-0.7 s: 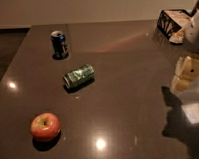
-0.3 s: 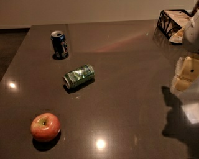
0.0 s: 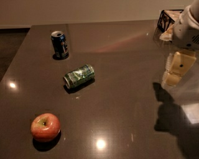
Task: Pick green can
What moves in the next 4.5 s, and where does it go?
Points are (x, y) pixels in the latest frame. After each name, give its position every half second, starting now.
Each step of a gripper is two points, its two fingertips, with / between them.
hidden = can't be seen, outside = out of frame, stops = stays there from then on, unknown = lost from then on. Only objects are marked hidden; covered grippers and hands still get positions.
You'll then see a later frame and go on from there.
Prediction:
green can: (79, 76) (79, 76) (79, 76) (79, 76) (79, 76) (79, 77) (79, 77) (82, 70) (85, 63) (86, 55)
robot gripper: (166, 88)/(165, 74) (140, 80)/(139, 67) (121, 79)/(119, 65) (105, 80)/(102, 66) (96, 84)/(92, 69) (91, 86)/(86, 72) (86, 84)/(82, 73) (89, 76)/(84, 66) (91, 68)/(86, 58) (94, 61)/(88, 51)

